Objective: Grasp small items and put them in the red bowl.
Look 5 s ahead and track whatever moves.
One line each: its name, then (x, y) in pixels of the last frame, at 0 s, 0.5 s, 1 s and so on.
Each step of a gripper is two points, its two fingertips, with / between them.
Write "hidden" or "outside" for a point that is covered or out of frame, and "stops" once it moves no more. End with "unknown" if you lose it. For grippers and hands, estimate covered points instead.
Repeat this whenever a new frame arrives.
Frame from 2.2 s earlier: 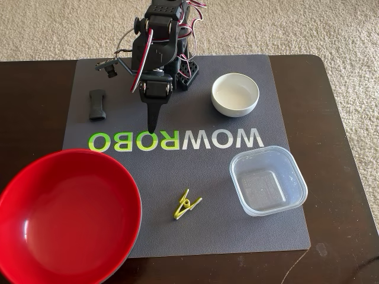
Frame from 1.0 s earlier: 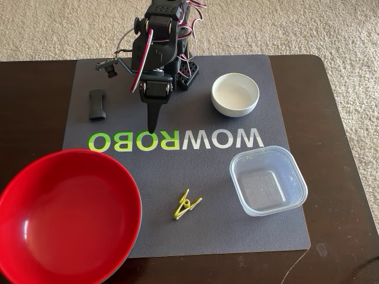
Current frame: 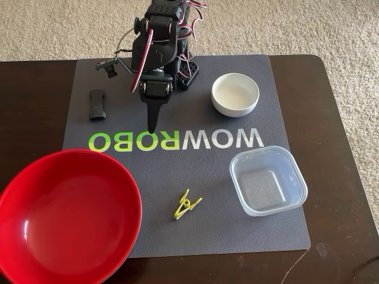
small white bowl: (235, 95) (235, 95) (235, 95) (237, 94) (239, 93) (240, 93) (230, 118) (166, 150) (95, 185) (71, 228) (73, 228)
black robot gripper: (152, 130)/(152, 133) (171, 114)/(175, 114) (205, 87)/(208, 85) (201, 106)/(211, 102) (205, 103)/(220, 95) (213, 103)/(227, 95) (203, 120)/(211, 116) (151, 140)/(154, 141) (94, 164)/(93, 169) (71, 205)/(70, 210) (91, 179)/(109, 199)

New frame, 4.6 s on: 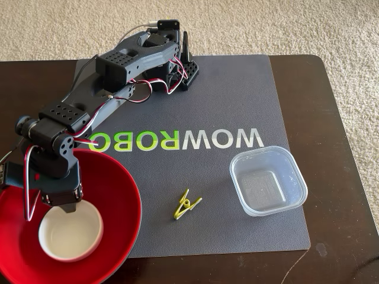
clear plastic container: (268, 181) (268, 181) (268, 181) (263, 177) (167, 183) (50, 191) (45, 201) (39, 212) (36, 219) stops
yellow wire clip: (186, 205) (186, 205) (186, 205) (186, 205) (186, 205) (186, 205) (186, 205) (186, 205) (186, 205) (186, 205) (190, 195)
black robot gripper: (70, 207)/(70, 212) (96, 173)/(118, 196) (187, 169)/(214, 176) (219, 173)/(233, 172) (145, 164)/(150, 165) (49, 151)/(47, 157) (96, 164)/(101, 175) (144, 176)/(156, 192) (174, 186)/(190, 205) (175, 195)/(191, 211) (177, 199)/(189, 210)

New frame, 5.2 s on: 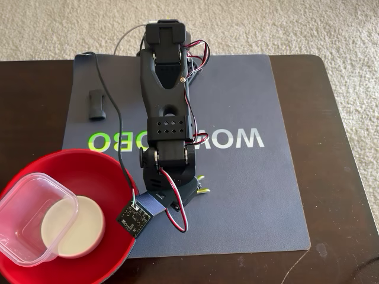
yellow wire clip: (193, 188) (194, 186) (194, 186) (193, 185) (207, 163) (234, 121) (235, 121) (235, 121) (236, 121) (229, 133) (192, 148)
black robot gripper: (177, 200)/(187, 208) (178, 196)/(187, 205) (184, 181)/(198, 196) (189, 180)/(201, 195) (189, 182)/(196, 190) (192, 173)/(199, 174) (209, 136)/(226, 133) (227, 120)/(243, 112) (227, 122)/(243, 118) (224, 127)/(232, 124) (194, 141)/(201, 142)

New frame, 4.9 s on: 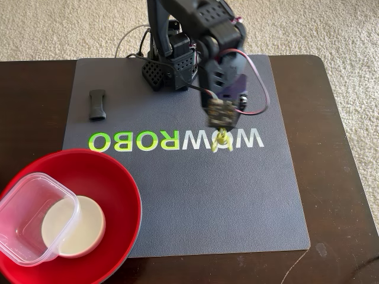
yellow wire clip: (222, 138) (73, 190) (89, 201) (105, 212) (111, 217) stops
black plastic handle piece: (97, 105) hidden hidden (97, 105) (97, 105) (97, 105) (97, 105) (102, 106) (104, 106) (109, 108) (129, 122)
black robot gripper: (220, 130)/(228, 130) (91, 183)/(94, 188) (94, 148)/(99, 157) (97, 113)/(105, 127) (103, 106)/(95, 128) (107, 96)/(95, 115) (103, 92)/(90, 107) (107, 93)/(94, 107) (108, 97)/(97, 110) (109, 105)/(104, 110) (129, 118)/(127, 122)

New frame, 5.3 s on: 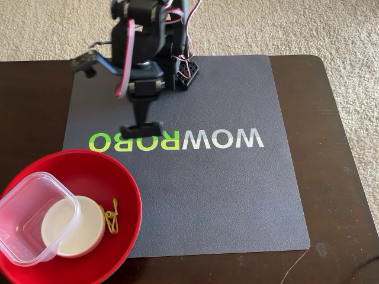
black plastic handle piece: (142, 130) (118, 156) (103, 187) (105, 196) stops
black robot gripper: (141, 125)/(141, 130) (118, 147)/(117, 152) (108, 171)/(108, 178) (132, 142)/(137, 155) (160, 134)/(160, 144) (155, 137)/(155, 142) stops

